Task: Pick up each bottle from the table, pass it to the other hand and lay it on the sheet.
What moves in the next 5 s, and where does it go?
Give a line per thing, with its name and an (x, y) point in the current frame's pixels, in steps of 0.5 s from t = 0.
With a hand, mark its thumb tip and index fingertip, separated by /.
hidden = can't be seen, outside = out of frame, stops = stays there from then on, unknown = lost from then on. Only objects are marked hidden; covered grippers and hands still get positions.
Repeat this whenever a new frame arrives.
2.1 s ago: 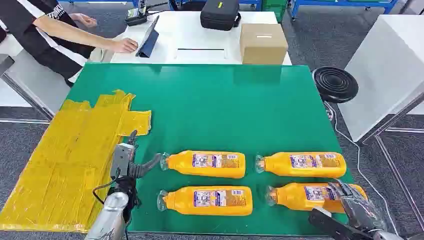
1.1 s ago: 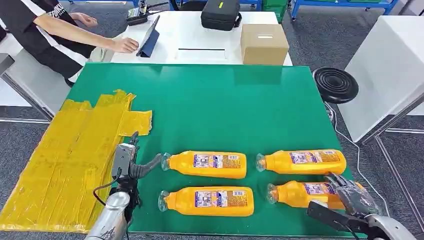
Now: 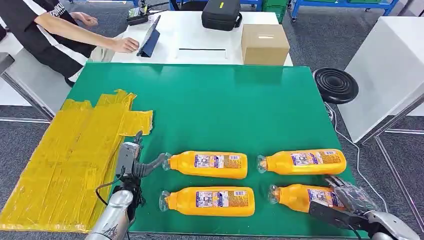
orange detergent bottle: (319, 200) (317, 194) (310, 188) (295, 168) (305, 146) (296, 130) (262, 123) (232, 126) (221, 123) (213, 120) (207, 115)
orange detergent bottle: (208, 201) (208, 201) (208, 201) (208, 201) (208, 201) (208, 201) (208, 201) (207, 201) (203, 200) (201, 199) (199, 199)
left robot hand: (164, 155)/(141, 132) (165, 155)/(141, 131) (165, 154)/(141, 131) (165, 154)/(141, 131) (167, 157)/(142, 134) (172, 160)/(149, 132) (184, 156)/(163, 120) (197, 151)/(180, 109) (199, 146)/(187, 111) (193, 136)/(181, 109) (191, 131)/(176, 104)
right robot hand: (324, 211)/(325, 178) (322, 209)/(328, 183) (315, 204)/(322, 179) (297, 186)/(307, 160) (300, 169)/(321, 145) (286, 153)/(311, 130) (255, 142)/(277, 118) (228, 144)/(246, 117) (219, 142)/(236, 113) (214, 140)/(229, 110) (209, 136)/(224, 107)

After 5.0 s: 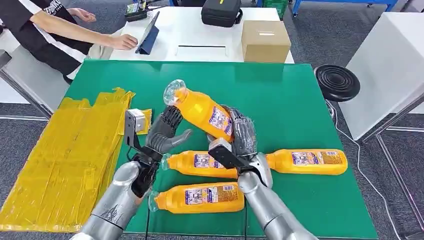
orange detergent bottle: (207, 115) (208, 112) (206, 108) (188, 101) (180, 102) (170, 105) (162, 109) (159, 107) (152, 107) (140, 107) (129, 107)
left robot hand: (191, 131)/(176, 104) (187, 128)/(174, 92) (184, 125)/(172, 83) (185, 121)/(171, 81) (188, 118)/(177, 75) (185, 116)/(176, 76) (183, 119)/(172, 80) (179, 115)/(166, 86) (172, 111)/(158, 90) (158, 108)/(145, 88) (145, 105)/(132, 87)
right robot hand: (209, 136)/(224, 107) (212, 134)/(225, 104) (210, 131)/(223, 100) (195, 127)/(206, 92) (188, 129)/(198, 93) (179, 133)/(189, 95) (172, 136)/(180, 99) (170, 135)/(179, 99) (174, 137)/(186, 100) (187, 141)/(208, 101) (200, 145)/(230, 101)

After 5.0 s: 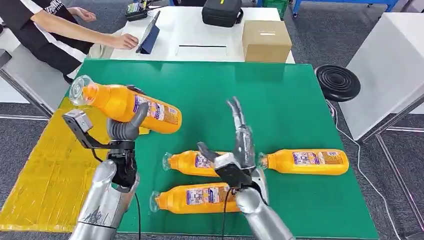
orange detergent bottle: (129, 107) (120, 114) (109, 119) (82, 119) (77, 124) (89, 127) (96, 131) (106, 138) (116, 143) (117, 142) (117, 138)
left robot hand: (145, 105)/(132, 87) (134, 120)/(124, 95) (113, 134)/(118, 102) (95, 130)/(95, 101) (93, 132)/(88, 104) (104, 134)/(101, 109) (109, 139)/(107, 115) (118, 145)/(118, 121) (128, 150)/(131, 126) (132, 148)/(131, 119) (136, 139)/(127, 104)
right robot hand: (200, 145)/(230, 101) (254, 151)/(308, 112) (294, 155)/(367, 125) (298, 156)/(372, 127) (298, 154)/(370, 125) (298, 152)/(368, 123) (295, 150)/(363, 119) (291, 147)/(355, 115) (287, 145)/(347, 111) (287, 143)/(344, 109) (287, 143)/(341, 109)

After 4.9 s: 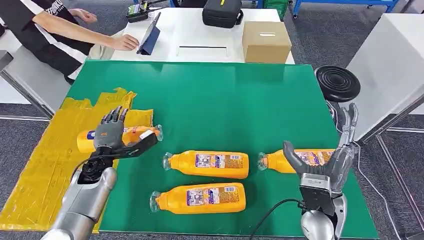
orange detergent bottle: (117, 138) (117, 141) (117, 144) (117, 143) (117, 143) (117, 143) (117, 142) (116, 132) (113, 97) (126, 61) (132, 53)
orange detergent bottle: (303, 162) (303, 162) (303, 162) (303, 162) (303, 162) (304, 160) (303, 158) (300, 153) (298, 144) (300, 141) (308, 120)
left robot hand: (134, 141)/(127, 109) (143, 130)/(126, 86) (151, 125)/(129, 82) (154, 127)/(133, 86) (155, 127)/(133, 87) (158, 131)/(138, 90) (159, 133)/(139, 92) (159, 133)/(137, 93) (158, 133)/(137, 94) (159, 133)/(137, 95) (160, 137)/(139, 99)
right robot hand: (287, 143)/(344, 109) (289, 147)/(332, 112) (295, 162)/(317, 131) (314, 161)/(323, 126) (329, 170)/(336, 137) (325, 173)/(333, 145) (316, 169)/(325, 142) (306, 162)/(313, 135) (306, 157)/(312, 135) (306, 157)/(316, 135) (306, 142)/(326, 118)
human hand on the left: (93, 15)/(98, 19) (93, 15)/(98, 19) (94, 16)/(99, 20) (93, 16)/(98, 20) (93, 16)/(98, 20) (94, 22)/(98, 26) (97, 25)/(100, 29) (97, 27)/(100, 31) (96, 24)/(99, 29) (95, 21)/(99, 26) (95, 20)/(99, 25)
human hand on the right: (134, 38)/(139, 42) (134, 38)/(139, 42) (135, 38)/(140, 42) (135, 38)/(140, 42) (132, 36)/(136, 39) (103, 88)/(101, 95) (100, 117)/(94, 130) (105, 117)/(98, 134) (99, 85)/(98, 104) (112, 53)/(120, 74) (123, 58)/(133, 69)

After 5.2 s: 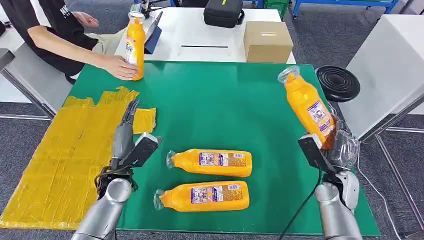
orange detergent bottle: (311, 112) (299, 107) (299, 107) (266, 109) (222, 110) (230, 104) (238, 97) (237, 94) (234, 91) (221, 93) (203, 94)
left robot hand: (161, 139)/(139, 100) (172, 139)/(153, 98) (172, 139)/(155, 98) (182, 129)/(167, 87) (195, 116)/(184, 72) (193, 122)/(186, 74) (192, 127)/(189, 77) (197, 131)/(195, 80) (210, 127)/(202, 76) (218, 120)/(210, 71) (213, 106)/(203, 59)
right robot hand: (306, 136)/(331, 111) (294, 132)/(323, 108) (293, 132)/(323, 108) (265, 134)/(288, 106) (229, 135)/(244, 103) (236, 129)/(253, 98) (243, 124)/(262, 93) (243, 121)/(261, 89) (237, 118)/(257, 85) (226, 120)/(244, 85) (211, 122)/(226, 86)
human hand on the right: (127, 60)/(138, 68) (134, 59)/(146, 71) (132, 57)/(140, 68) (127, 48)/(130, 54) (129, 41)/(133, 46) stops

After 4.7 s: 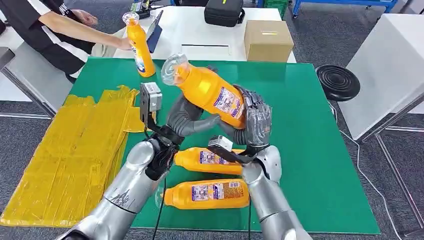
orange detergent bottle: (213, 95) (196, 93) (193, 91) (194, 90) (197, 92) (199, 93) (170, 90) (147, 88) (132, 92) (118, 111) (110, 126)
left robot hand: (219, 117)/(213, 68) (208, 99)/(196, 53) (204, 94)/(201, 55) (205, 92)/(204, 58) (210, 94)/(206, 62) (214, 95)/(208, 66) (187, 91)/(174, 66) (166, 93)/(151, 65) (151, 108)/(145, 72) (136, 125)/(139, 97) (127, 135)/(130, 111)
right robot hand: (221, 123)/(237, 86) (204, 121)/(219, 86) (202, 118)/(216, 84) (203, 119)/(219, 84) (207, 121)/(224, 86) (211, 123)/(230, 88) (253, 132)/(304, 96) (282, 138)/(352, 104) (288, 135)/(358, 101) (298, 127)/(369, 93) (296, 125)/(363, 91)

